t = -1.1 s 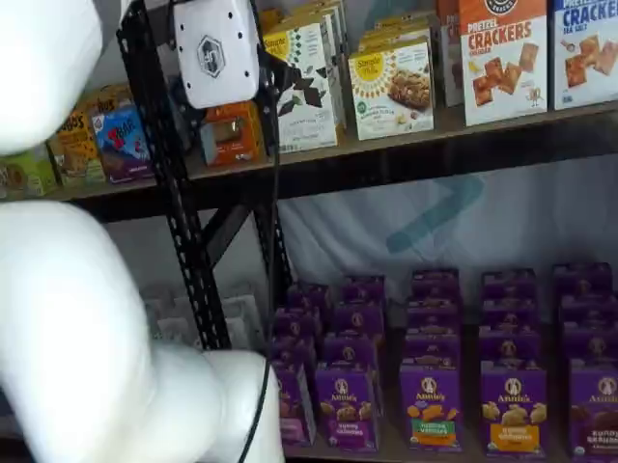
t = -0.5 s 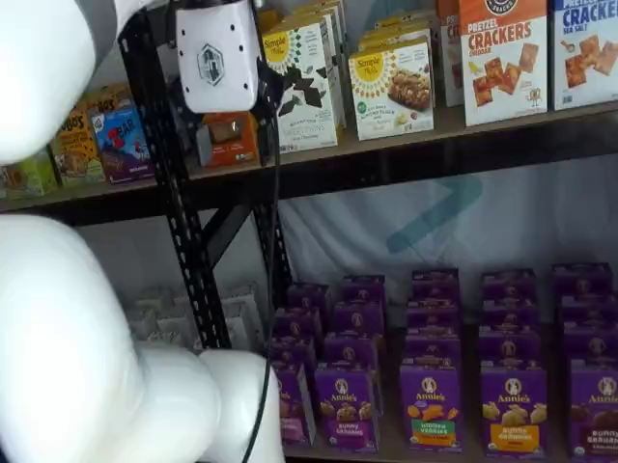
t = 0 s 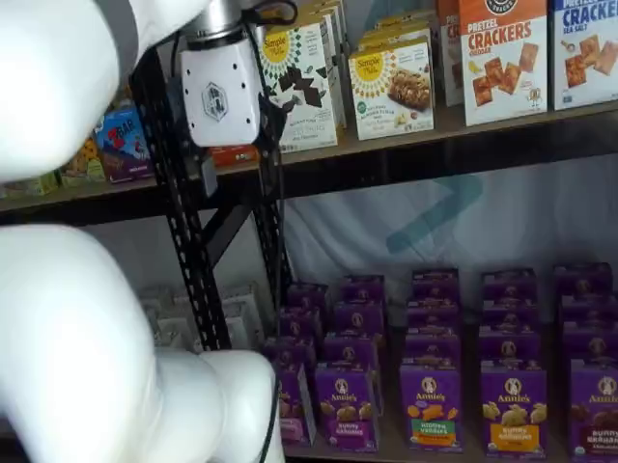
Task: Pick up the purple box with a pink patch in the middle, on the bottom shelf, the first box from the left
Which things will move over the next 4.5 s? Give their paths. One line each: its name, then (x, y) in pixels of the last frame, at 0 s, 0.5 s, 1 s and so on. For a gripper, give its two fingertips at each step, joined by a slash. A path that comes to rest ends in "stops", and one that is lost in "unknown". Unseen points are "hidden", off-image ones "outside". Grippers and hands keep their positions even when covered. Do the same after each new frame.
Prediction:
gripper: (212, 187)/(265, 186) (212, 222)/(263, 223) (215, 253)/(263, 255) (225, 288)/(270, 291) (239, 324)/(282, 324) (247, 358)/(288, 359) (254, 386)/(295, 387) (257, 394)/(296, 398) (264, 389)/(301, 391) (266, 384)/(302, 387)

